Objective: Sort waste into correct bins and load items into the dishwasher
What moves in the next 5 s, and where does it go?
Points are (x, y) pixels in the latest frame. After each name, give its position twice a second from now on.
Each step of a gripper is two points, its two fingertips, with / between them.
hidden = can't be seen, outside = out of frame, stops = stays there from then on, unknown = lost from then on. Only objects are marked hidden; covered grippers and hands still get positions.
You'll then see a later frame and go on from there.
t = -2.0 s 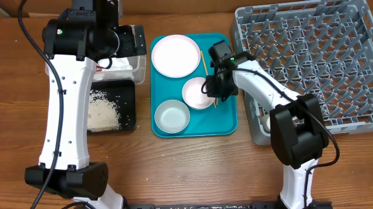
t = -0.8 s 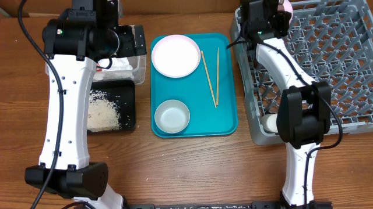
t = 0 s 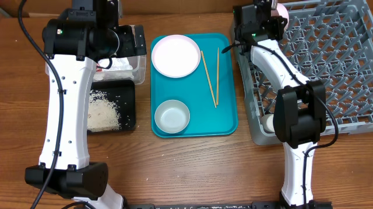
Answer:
small pink bowl: (277, 17) (267, 21) (260, 29) (254, 35) stops
pale grey bowl: (172, 116) (172, 116) (172, 116) (172, 116) (172, 116) (182, 106) (228, 62) (290, 39) (282, 53) (280, 56) (269, 71)
robot's right gripper: (286, 25)/(286, 25) (276, 28)/(277, 28) (256, 44)/(268, 42) (221, 45)/(248, 41) (184, 103)/(198, 103) (189, 114)/(189, 114) (264, 55)/(264, 55) (297, 56)/(297, 56) (291, 64)/(291, 64) (289, 67)/(289, 67) (264, 74)/(280, 75)

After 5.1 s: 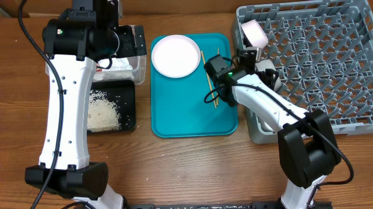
pale grey bowl: (267, 75) hidden hidden (262, 82) (262, 82) (262, 82) (262, 82) (262, 82) (262, 82) (262, 82) hidden
pink plate: (175, 56) (175, 56) (175, 56) (175, 56) (223, 41) (282, 22) (304, 21) (298, 34) (293, 42) stops
robot's right gripper: (258, 75)/(279, 77) (207, 47)/(231, 52) (194, 63)/(206, 71) (191, 70)/(198, 76) (196, 79)/(196, 79) (290, 26)/(290, 27) (347, 23)/(347, 23) (324, 41)/(324, 41) (300, 42)/(324, 43) (234, 28)/(261, 22) (201, 73)/(220, 69)

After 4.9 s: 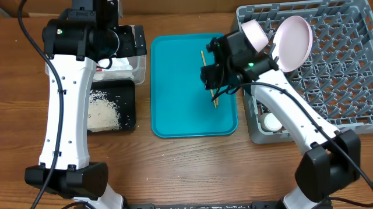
wooden chopstick: (209, 79) (209, 79) (209, 79) (209, 79) (209, 79) (209, 79) (207, 80) (207, 66) (265, 46) (272, 68) (280, 90)
robot's right gripper: (202, 78)/(220, 74) (204, 63)/(225, 59) (198, 78)/(221, 74) (207, 84)/(215, 82) (206, 93)/(213, 90) (209, 93)/(217, 90) (213, 96)/(213, 96) (215, 82)/(215, 82) (266, 72)/(267, 72) (295, 105)/(297, 105) (298, 104)/(299, 104)

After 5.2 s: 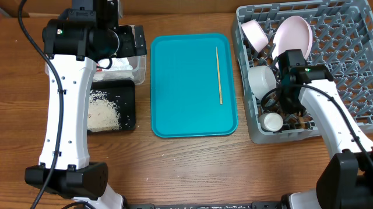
wooden chopstick: (219, 75) (219, 75) (219, 75) (219, 75) (219, 75) (218, 77) (216, 81) (217, 84) (218, 88) (215, 88) (213, 93)
robot's right gripper: (295, 107)/(307, 104) (264, 77)/(295, 73) (218, 62)/(240, 58) (212, 87)/(224, 84) (216, 94)/(225, 91) (222, 96)/(223, 96) (228, 102)/(228, 102) (219, 68)/(228, 64) (216, 92)/(225, 87) (219, 94)/(221, 93) (217, 98)/(217, 98)

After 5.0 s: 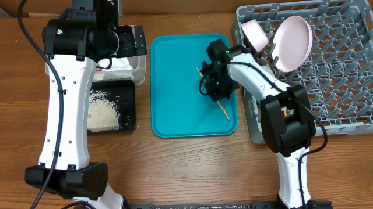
wooden chopstick: (213, 93) (240, 57) (273, 77) (295, 95) (288, 101) (285, 100) stops
robot's right gripper: (217, 98)/(217, 98) (244, 67)/(244, 67) (290, 85)/(290, 85) (294, 93)/(308, 90) (259, 76)/(288, 70) (248, 78)/(277, 63) (244, 63)/(273, 49) (253, 103)/(284, 92) (251, 124)/(279, 116) (259, 122)/(288, 116) (259, 121)/(289, 116)

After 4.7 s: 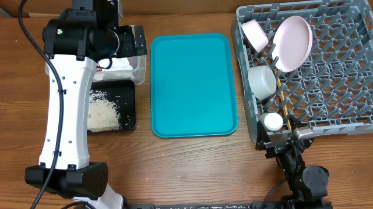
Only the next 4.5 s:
robot's left gripper: (112, 51)/(144, 45) (112, 51)/(144, 45) (105, 46)/(140, 43) (100, 44)/(136, 44) (90, 106)/(124, 104) (97, 123)/(129, 121) stops

